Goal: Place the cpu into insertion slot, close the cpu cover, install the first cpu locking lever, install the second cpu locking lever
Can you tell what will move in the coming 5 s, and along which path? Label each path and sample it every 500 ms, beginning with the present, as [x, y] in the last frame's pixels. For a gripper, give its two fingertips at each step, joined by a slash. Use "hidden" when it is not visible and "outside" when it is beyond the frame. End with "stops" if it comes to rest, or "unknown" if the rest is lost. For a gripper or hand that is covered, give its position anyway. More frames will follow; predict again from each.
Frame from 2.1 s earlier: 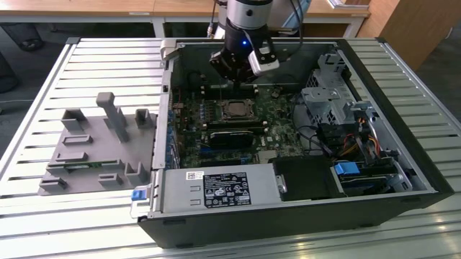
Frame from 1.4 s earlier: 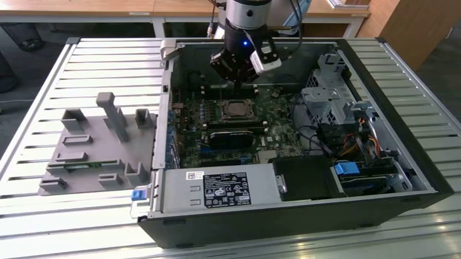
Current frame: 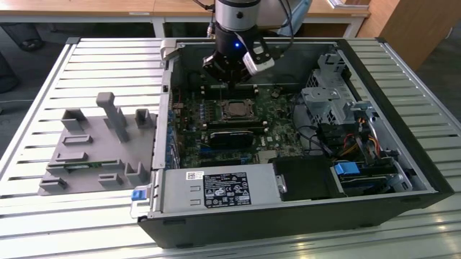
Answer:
first metal CPU locking lever: [220, 93] [220, 93] [220, 93] [220, 93] [220, 93] [220, 93] [220, 93] [222, 92] [226, 93] [233, 95] [233, 95]
gripper: [231, 105]/[231, 105] [227, 105]/[227, 105] [222, 104]/[222, 104] [219, 103]/[219, 103] [217, 101]/[217, 101] [217, 99]/[217, 99] [217, 98]/[216, 98] [218, 98]/[218, 98] [224, 97]/[223, 97] [230, 96]/[229, 96] [230, 95]/[230, 95]

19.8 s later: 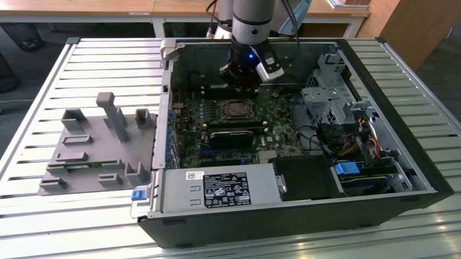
gripper: [244, 107]/[244, 107] [244, 108]/[244, 108] [244, 109]/[244, 109] [245, 106]/[244, 106] [245, 104]/[245, 104] [247, 110]/[247, 110] [246, 110]/[245, 110] [246, 114]/[246, 114] [247, 118]/[247, 118] [248, 121]/[248, 121] [248, 123]/[248, 123]

